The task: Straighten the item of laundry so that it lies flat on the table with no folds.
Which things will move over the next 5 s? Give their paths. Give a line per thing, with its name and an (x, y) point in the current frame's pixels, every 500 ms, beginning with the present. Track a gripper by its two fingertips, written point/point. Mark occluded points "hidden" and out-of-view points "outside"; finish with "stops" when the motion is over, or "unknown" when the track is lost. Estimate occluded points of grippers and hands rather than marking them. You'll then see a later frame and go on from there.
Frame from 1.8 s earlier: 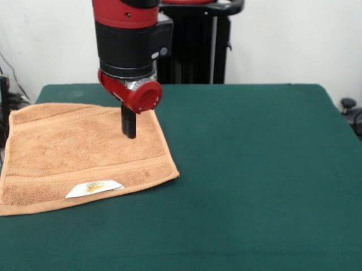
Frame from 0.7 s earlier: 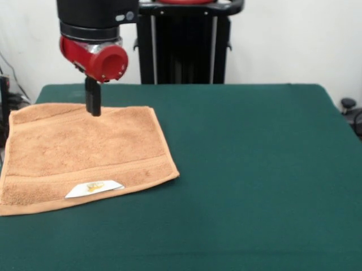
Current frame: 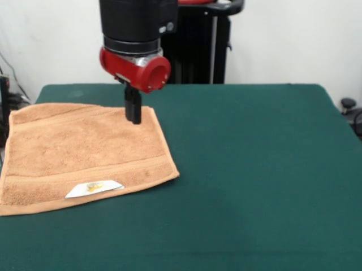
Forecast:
orange towel: (84, 154) (84, 154) (84, 154) (84, 154) (85, 155) (94, 162) (113, 180) (125, 192) stops
gripper: (134, 124)/(134, 124) (156, 139)/(156, 139) (166, 158)/(166, 158) (174, 173)/(174, 173) (177, 180)/(177, 180) (182, 188)/(182, 188) (207, 224)/(207, 224) (219, 250)/(219, 250) (220, 249)/(220, 249) (232, 236)/(232, 236) (236, 227)/(236, 227)

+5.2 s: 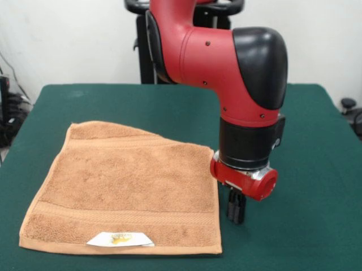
gripper: (236, 224)/(236, 224) (230, 202)/(230, 202) (226, 187)/(226, 187) (216, 192)/(216, 192) (218, 192)/(218, 192) (222, 175)/(222, 175) (222, 158)/(222, 158) (220, 155)/(220, 155) (212, 158)/(212, 158) (210, 156)/(210, 156) (201, 149)/(201, 149)

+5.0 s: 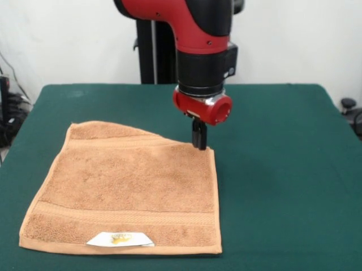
orange towel: (127, 192) (127, 192) (126, 192) (124, 193) (119, 193) stops
gripper: (201, 149)/(201, 149) (196, 156)/(196, 156) (197, 162)/(197, 162) (195, 163)/(195, 163) (184, 169)/(184, 169) (168, 178)/(168, 178) (170, 178)/(170, 178) (206, 160)/(206, 160) (233, 135)/(233, 135) (222, 133)/(222, 133) (212, 128)/(212, 128)

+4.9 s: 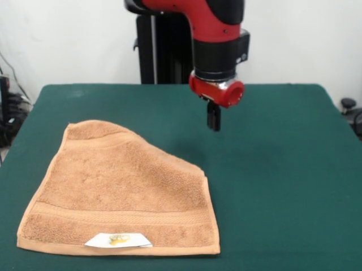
gripper: (214, 130)/(214, 130) (198, 131)/(198, 131) (177, 153)/(177, 153) (167, 179)/(167, 179) (169, 187)/(169, 187) (170, 187)/(170, 187) (193, 179)/(193, 179) (208, 162)/(208, 162) (205, 161)/(205, 161) (204, 161)/(204, 161) (201, 167)/(201, 167)

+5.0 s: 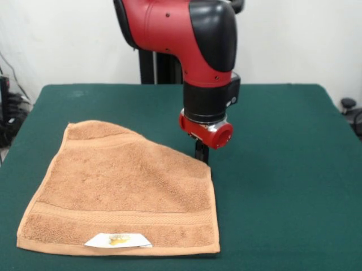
orange towel: (120, 194) (120, 194) (120, 194) (119, 193) (118, 192) (117, 191) (115, 191) (112, 191) (105, 199) (102, 202) (102, 202)
gripper: (201, 167)/(201, 167) (200, 167)/(200, 167) (198, 168)/(198, 168) (192, 167)/(192, 167) (166, 165)/(166, 165) (150, 161)/(150, 161) (143, 161)/(143, 161) (137, 162)/(137, 162) (78, 177)/(78, 177) (37, 184)/(37, 184) (53, 187)/(53, 187)

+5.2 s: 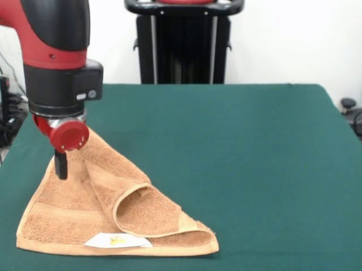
gripper: (60, 179)/(60, 179) (55, 156)/(55, 156) (38, 152)/(38, 152) (56, 159)/(56, 159) (81, 164)/(81, 164) (96, 173)/(96, 173) (107, 177)/(107, 177) (119, 177)/(119, 177) (119, 177)/(119, 177) (128, 184)/(113, 171) (129, 184)/(113, 171)

